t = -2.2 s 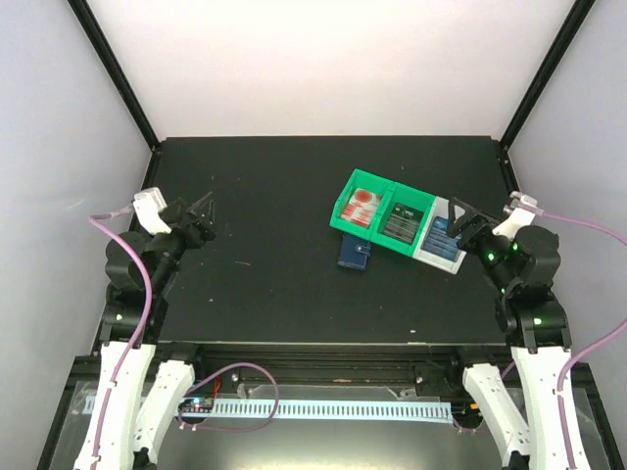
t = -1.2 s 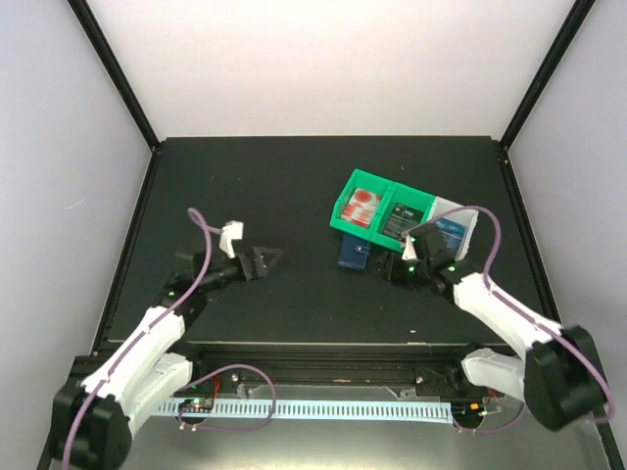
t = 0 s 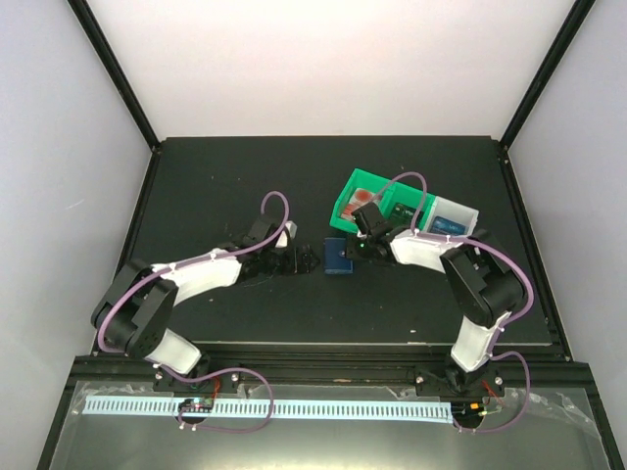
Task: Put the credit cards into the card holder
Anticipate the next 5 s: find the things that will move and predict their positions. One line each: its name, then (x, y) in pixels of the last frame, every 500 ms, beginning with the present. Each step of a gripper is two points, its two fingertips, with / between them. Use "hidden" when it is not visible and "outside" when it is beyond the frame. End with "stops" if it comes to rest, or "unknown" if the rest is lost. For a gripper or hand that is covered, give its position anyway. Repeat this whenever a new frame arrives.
blue card holder: (338, 256) (316, 281) (312, 286) (310, 285) (307, 284) (306, 285) (305, 283) stops
left gripper: (319, 258)/(319, 262) (303, 276)/(302, 281) (307, 281)/(306, 285) (312, 282)/(310, 286) (309, 282)/(307, 286) (306, 283)/(304, 287) (305, 282)/(303, 286) (303, 281)/(301, 285) (302, 280)/(300, 284) (304, 278)/(301, 283) (305, 276)/(304, 281)
right gripper: (345, 252)/(346, 257) (322, 274)/(324, 278) (319, 278)/(321, 282) (316, 276)/(318, 281) (315, 268)/(318, 275) (311, 271)/(314, 278) (317, 274)/(321, 285) (324, 271)/(328, 284) (319, 275)/(321, 282) stops

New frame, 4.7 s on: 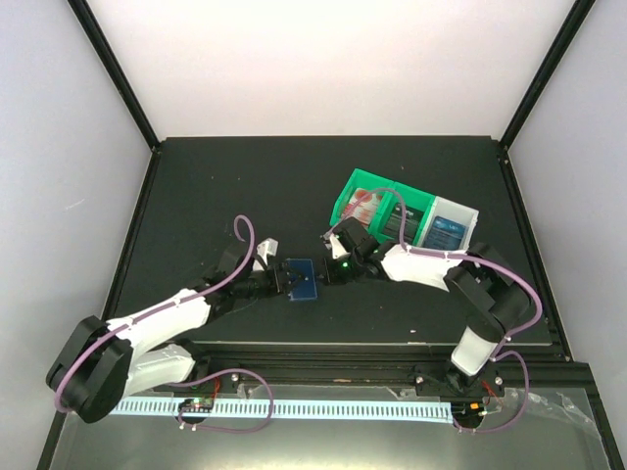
blue card holder: (302, 280) (306, 279) (308, 278) (305, 276) (312, 275) (315, 275) stops
right gripper: (318, 276)/(320, 280) (322, 275)/(322, 278) (322, 271)/(323, 275) (324, 268)/(325, 272) (335, 266)/(336, 270) (328, 259)/(331, 266) (313, 267)/(317, 275) (315, 277)/(320, 283) (319, 274)/(323, 279) (315, 277)/(319, 282) (309, 282)/(314, 286)

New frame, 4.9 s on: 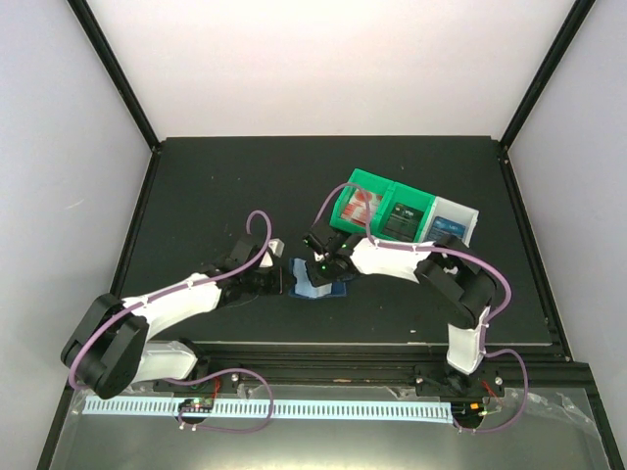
left gripper: (296, 279)/(296, 283) (291, 280)/(291, 284) (293, 280)/(293, 284) (296, 280)/(296, 284) (306, 278)/(306, 282) (316, 280)/(316, 284) (329, 278)/(329, 282) (356, 265)/(356, 271) (383, 253)/(382, 260) (404, 242)/(402, 250) (400, 237)/(397, 246)
right gripper: (311, 281)/(315, 286) (305, 283)/(310, 287) (302, 284)/(307, 288) (307, 277)/(312, 281) (332, 245)/(337, 249) (349, 216)/(355, 221) (366, 196)/(373, 202) (385, 205)/(390, 211) (403, 214)/(407, 221) (417, 221)/(419, 229) (413, 221)/(415, 230)

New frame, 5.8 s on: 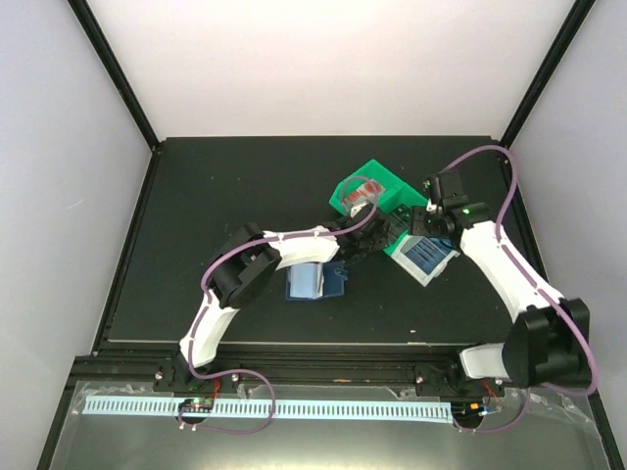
left gripper: (393, 229)/(390, 239) (384, 235)/(380, 243) (377, 239)/(372, 246) stops
right gripper: (406, 220)/(409, 233) (396, 222)/(401, 230) (388, 225)/(396, 227) (388, 226)/(396, 229) (388, 226)/(396, 229) (389, 222)/(397, 226) (389, 221)/(398, 224) (389, 222)/(398, 226) (389, 223)/(398, 227) stops

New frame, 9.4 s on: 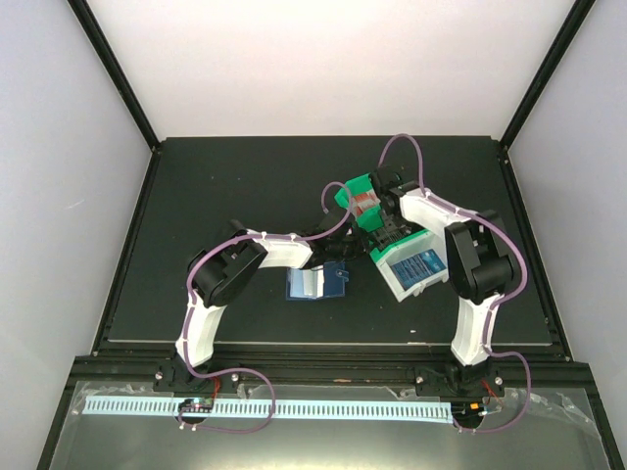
green and white card bins: (394, 232) (395, 233) (396, 234) (397, 235) (397, 235) (400, 240) (405, 253) (405, 252) (406, 252) (411, 249) (411, 249)
left gripper: (376, 240)/(371, 246) (376, 240)/(371, 246) (376, 240)/(371, 246) (376, 240)/(371, 246) (376, 240)/(371, 246) (380, 245)/(375, 251) (389, 261)/(385, 268) (384, 258)/(379, 265) (385, 252)/(380, 259) stops
right gripper: (385, 224)/(398, 227) (388, 228)/(401, 228) (391, 229)/(404, 228) (393, 223)/(406, 224) (394, 224)/(407, 224) (392, 225)/(407, 225) (393, 244)/(409, 242) (394, 250)/(409, 248) (392, 254)/(407, 251) (399, 248)/(412, 246) (404, 245)/(417, 243)

